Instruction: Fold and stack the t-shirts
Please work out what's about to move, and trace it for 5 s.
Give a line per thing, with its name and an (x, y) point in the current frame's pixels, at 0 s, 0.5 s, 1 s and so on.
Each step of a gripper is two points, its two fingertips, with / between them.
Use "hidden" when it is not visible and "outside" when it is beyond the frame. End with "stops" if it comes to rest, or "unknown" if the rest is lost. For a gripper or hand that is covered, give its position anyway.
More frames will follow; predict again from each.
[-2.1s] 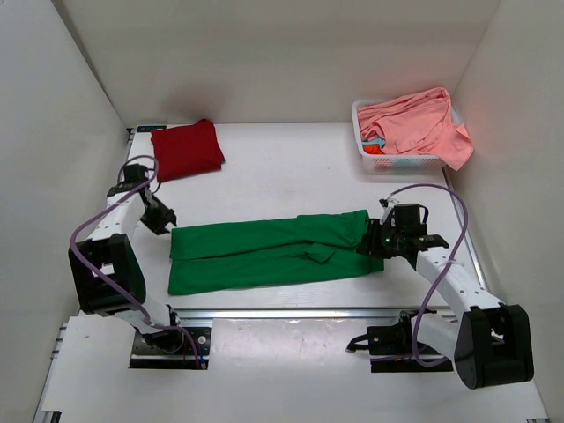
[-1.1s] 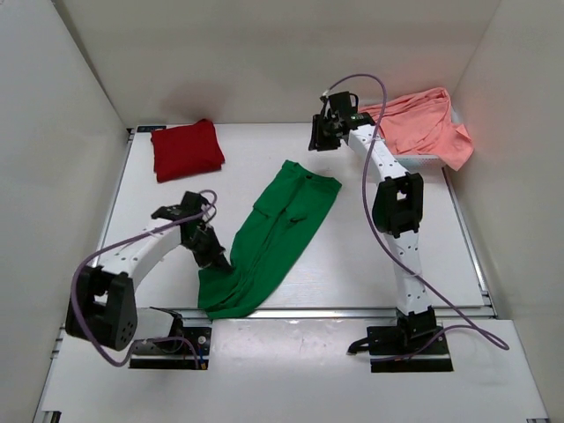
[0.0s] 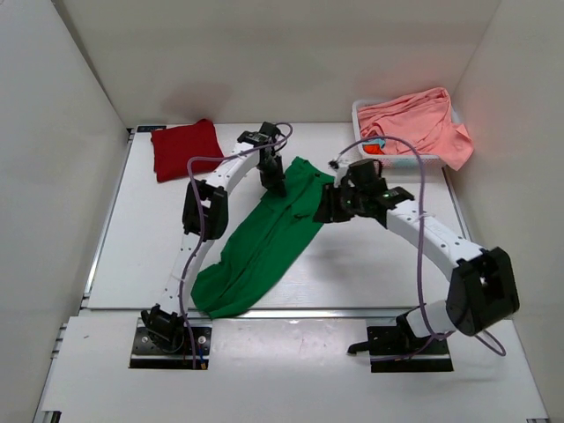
green t-shirt: (264, 239) (271, 230) (280, 217) (283, 211) (282, 209) (282, 209) (282, 209) (282, 211) (282, 219) (283, 216) (283, 199)
robot's left gripper: (283, 194)/(286, 194) (281, 183)/(282, 182) (261, 170)/(262, 170) (264, 160)/(265, 158) (255, 177)/(265, 171) (233, 280)/(247, 274) (245, 282)/(259, 277) (248, 285)/(256, 282) (248, 290)/(248, 290) (249, 268)/(249, 268) (249, 207)/(249, 207)
robot's right gripper: (313, 220)/(318, 219) (263, 271)/(265, 270) (300, 238)/(303, 237) (304, 237)/(307, 235) (325, 221)/(335, 219) (320, 283)/(334, 283) (313, 289)/(321, 289) (309, 286)/(316, 287) (318, 296)/(318, 296) (316, 277)/(316, 277) (313, 209)/(313, 209)

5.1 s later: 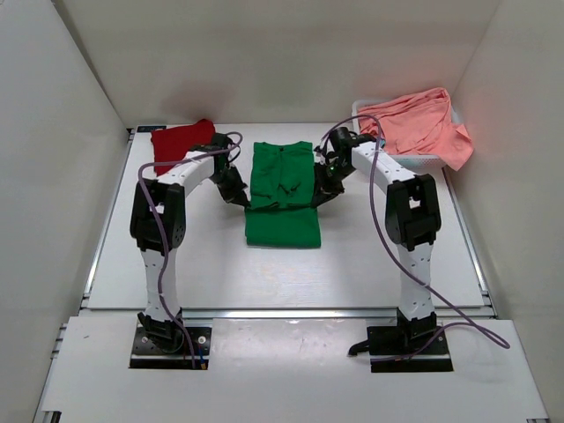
green t-shirt: (283, 196) (283, 195) (283, 195) (284, 198) (280, 226) (285, 237) (287, 224) (286, 215) (286, 216) stops
robot's left gripper: (249, 205)/(249, 205) (249, 192)/(258, 184) (243, 240)/(255, 232) (253, 239)/(253, 239) (242, 278)/(242, 278) (246, 269)/(246, 269) (252, 214)/(252, 214) (234, 193)/(244, 181) (243, 214)/(261, 203) (239, 221)/(259, 216) (253, 219)/(256, 218)
robot's right gripper: (313, 205)/(313, 205) (321, 201)/(331, 204) (308, 243)/(323, 246) (313, 241)/(313, 241) (317, 284)/(317, 284) (323, 280)/(323, 280) (324, 217)/(324, 217) (312, 167)/(321, 171) (332, 197)/(340, 201) (347, 200)/(355, 204) (349, 199)/(357, 203)

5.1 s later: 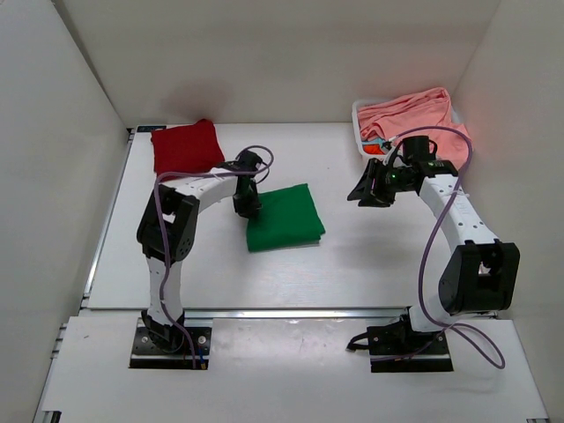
green t-shirt: (283, 219) (241, 167) (216, 152) (191, 138) (191, 140) (195, 142) (201, 142) (200, 143) (201, 143) (201, 146) (196, 151)
robot's left gripper: (251, 217)/(254, 216) (225, 144)/(228, 143) (194, 132)/(197, 131) (162, 126)/(165, 124) (157, 149)/(173, 135) (196, 124)/(217, 110) (173, 173)/(193, 156) (179, 120)/(200, 105) (208, 119)/(232, 112) (210, 143)/(210, 143) (187, 142)/(187, 142)
robot's right gripper: (349, 198)/(357, 202) (355, 202)/(362, 206) (348, 206)/(355, 210) (349, 211)/(356, 214) (347, 213)/(354, 216) (345, 208)/(353, 212) stops

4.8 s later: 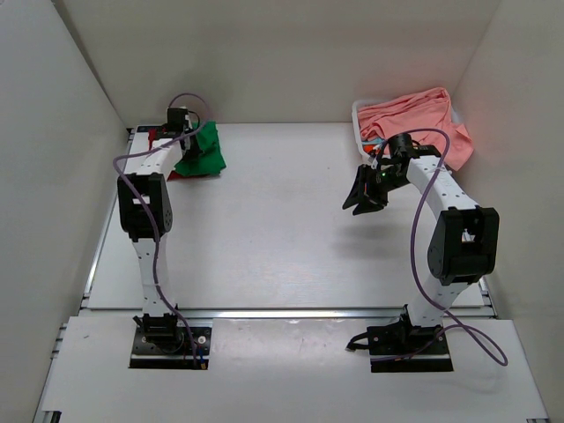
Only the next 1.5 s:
green t-shirt: (198, 152) (192, 148) (188, 149) (185, 150)
robot's left gripper: (196, 155)/(196, 155) (177, 130)/(177, 130) (156, 136)/(156, 136) (151, 155)/(151, 155)

